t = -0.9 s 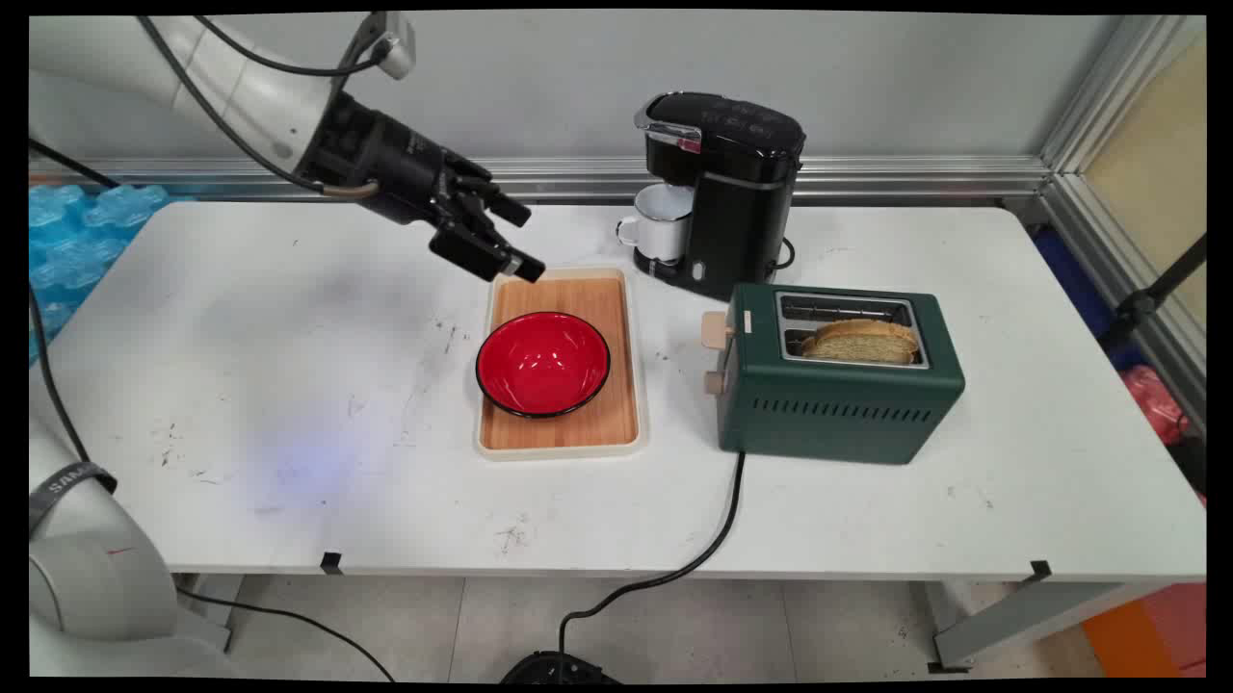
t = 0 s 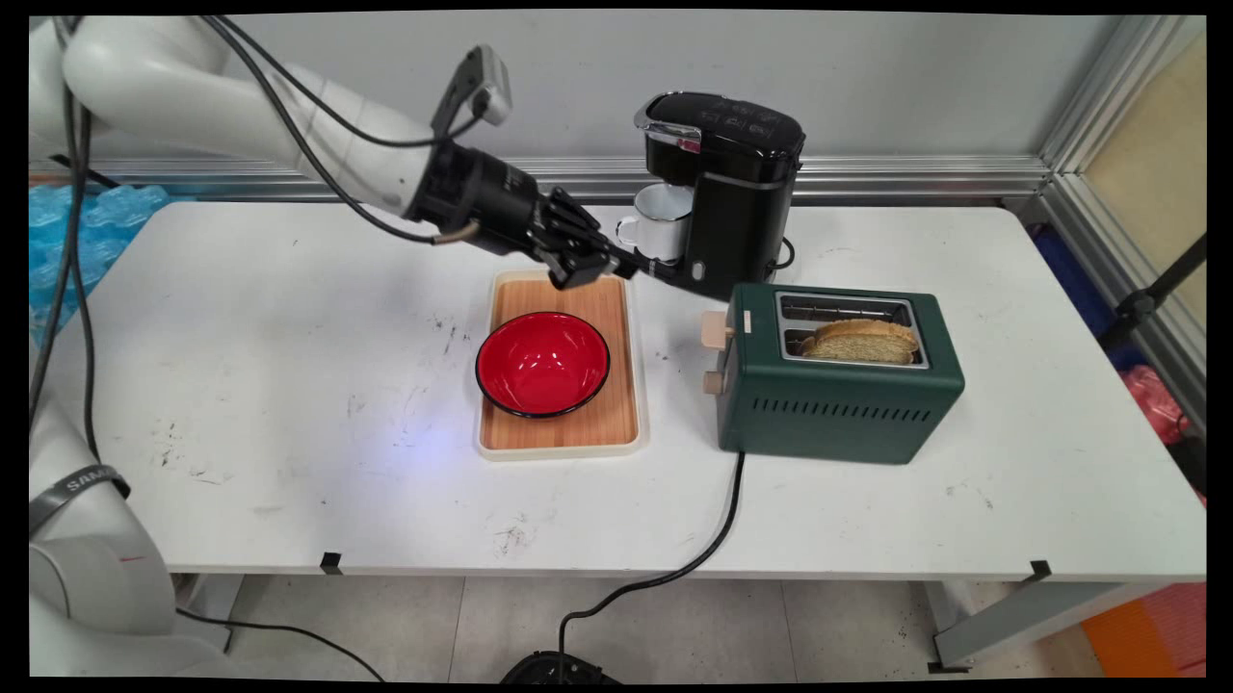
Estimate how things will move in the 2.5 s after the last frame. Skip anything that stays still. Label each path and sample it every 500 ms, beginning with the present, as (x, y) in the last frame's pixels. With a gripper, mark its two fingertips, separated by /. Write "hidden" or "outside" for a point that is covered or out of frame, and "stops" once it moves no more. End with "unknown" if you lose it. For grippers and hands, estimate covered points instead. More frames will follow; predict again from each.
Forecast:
beige toaster lever: (715, 329) (715, 329) (715, 329) (715, 329) (715, 339) (711, 357)
black robot gripper: (632, 271)/(647, 264) (659, 297)/(665, 287) (683, 312)/(688, 302) (705, 317)/(711, 308) (719, 331)/(724, 321) (706, 351)/(712, 341)

